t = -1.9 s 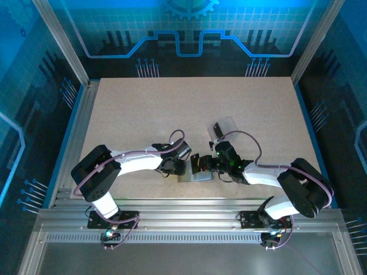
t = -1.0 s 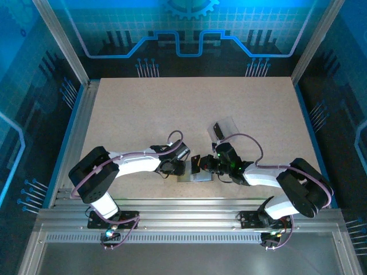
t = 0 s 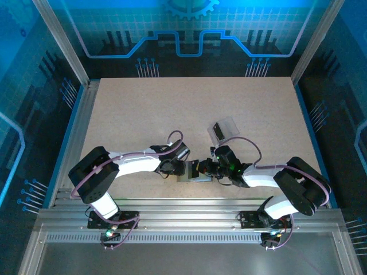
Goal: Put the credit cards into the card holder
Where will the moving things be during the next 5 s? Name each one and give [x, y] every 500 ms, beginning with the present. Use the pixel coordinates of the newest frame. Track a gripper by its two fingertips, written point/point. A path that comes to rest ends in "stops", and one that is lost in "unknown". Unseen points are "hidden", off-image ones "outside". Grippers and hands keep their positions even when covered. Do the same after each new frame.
black credit card: [194, 169] [191, 171] [185, 171] stops
robot's left gripper: [172, 170]/[181, 171] [172, 170]/[181, 171] [172, 171]/[180, 172] [173, 173]/[175, 173] stops
robot's right gripper: [198, 167]/[198, 168] [196, 170]/[196, 170] [190, 170]/[190, 170] [190, 170]/[190, 170] [188, 170]/[189, 170] [184, 168]/[188, 169] [185, 168]/[193, 167] [193, 165]/[201, 164] [194, 167]/[199, 165] [195, 165]/[195, 165] [186, 172]/[191, 170]

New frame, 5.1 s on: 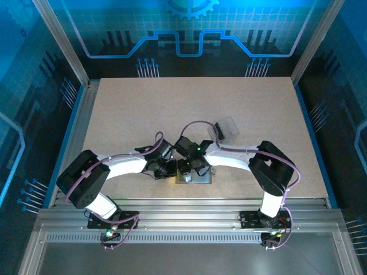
black credit card: [218, 131] [218, 131] [218, 131] [218, 131] [218, 131] [218, 131] hidden hidden [218, 132] [218, 132] [204, 137]
clear plastic card stand: [224, 131] [224, 131] [224, 131] [224, 131] [224, 131] [224, 131] hidden [223, 132] [223, 133] [222, 133] [210, 139]
robot's left gripper: [176, 175]/[176, 175] [175, 175]/[176, 175] [175, 175]/[176, 175] [175, 175]/[176, 175] [175, 175]/[176, 175] [165, 173]/[168, 172] [160, 173]/[165, 171] [177, 159]/[183, 157] [180, 158]/[186, 157] stops
robot's right gripper: [183, 170]/[189, 168] [179, 162]/[188, 161] [194, 171]/[204, 169] [197, 178]/[208, 176] [187, 174]/[198, 173] [174, 174]/[185, 172] [181, 153]/[193, 151] [214, 135]/[227, 133] [220, 131]/[228, 128] [218, 132]/[222, 131] [203, 137]/[210, 135]

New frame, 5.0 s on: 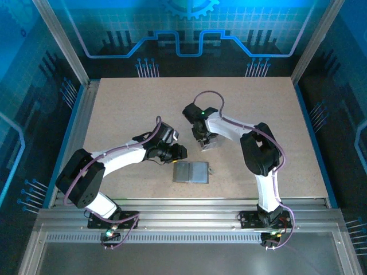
black credit card: [204, 137] [205, 138] [206, 138] [207, 137] [209, 136] [212, 136] [214, 137] [216, 137] [219, 137] stops
clear plastic card stand: [210, 139] [212, 139] [212, 138] [213, 138] [216, 137] [217, 137] [218, 137] [220, 137] [223, 137] stops
robot's right gripper: [203, 137]/[210, 135] [206, 136]/[212, 134] [208, 136]/[212, 134] [209, 135]/[212, 133] [209, 133]/[210, 133] [209, 133]/[209, 133] [211, 134]/[211, 134] [213, 134]/[213, 134] [215, 135]/[217, 134] [216, 136]/[218, 136] [217, 138]/[218, 138]

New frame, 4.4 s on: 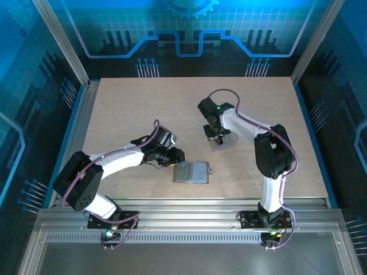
black credit card: [219, 137] [219, 138] [220, 138] [216, 139] [209, 140] stops
clear plastic card stand: [223, 137] [223, 138] [224, 138] [220, 139] [215, 140] stops
robot's left gripper: [178, 162]/[184, 160] [178, 162]/[184, 160] [178, 162]/[184, 160] [177, 160]/[183, 158] [179, 154]/[184, 151] [188, 144]/[195, 141] [191, 140]/[200, 137] [191, 139]/[200, 136] [193, 137]/[201, 133] stops
robot's right gripper: [216, 136]/[217, 136] [217, 138]/[219, 138] [218, 138]/[218, 138] [215, 139]/[215, 139] [205, 142]/[205, 142] [209, 138]/[215, 136] [208, 140]/[216, 138] [208, 141]/[216, 140] [208, 141]/[215, 140] [210, 142]/[217, 140] [212, 139]/[217, 137]

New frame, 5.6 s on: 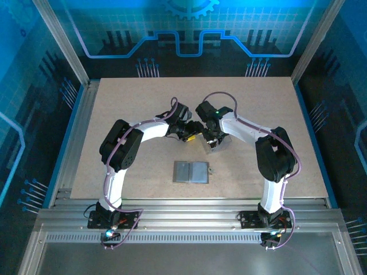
black credit card: [211, 140] [217, 138] [216, 138] [207, 143] [196, 159] [196, 162] [194, 160] [192, 164] [191, 163] stops
robot's left gripper: [194, 137]/[203, 133] [193, 139]/[202, 134] [188, 139]/[197, 135] [174, 153]/[186, 151] [169, 164]/[181, 164] [169, 167]/[179, 168] [169, 167]/[179, 168] [169, 168]/[179, 168] [169, 168]/[179, 168] [169, 170]/[177, 170] [170, 171]/[176, 170]
robot's right gripper: [213, 138]/[216, 137] [215, 137]/[215, 137] [214, 134]/[214, 134] [213, 136]/[214, 136] [200, 160]/[200, 160] [200, 164]/[200, 164] [198, 162]/[198, 162] [196, 165]/[196, 165] [194, 164]/[194, 164] [193, 165]/[193, 165] [191, 164]/[191, 165]

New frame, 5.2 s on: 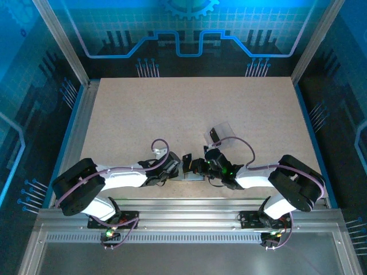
black credit card: [188, 163] [188, 166] [187, 168] [185, 170] [182, 171] [180, 171] [182, 171] stops
robot's right gripper: [191, 165]/[191, 165] [192, 168]/[192, 168] [191, 169]/[192, 170] [192, 173]/[192, 173] [186, 173]/[186, 173] [182, 173]/[184, 174] [183, 172]/[191, 172] [190, 165]/[197, 162] [195, 169]/[202, 166] [196, 167]/[197, 167] [186, 166]/[189, 164]

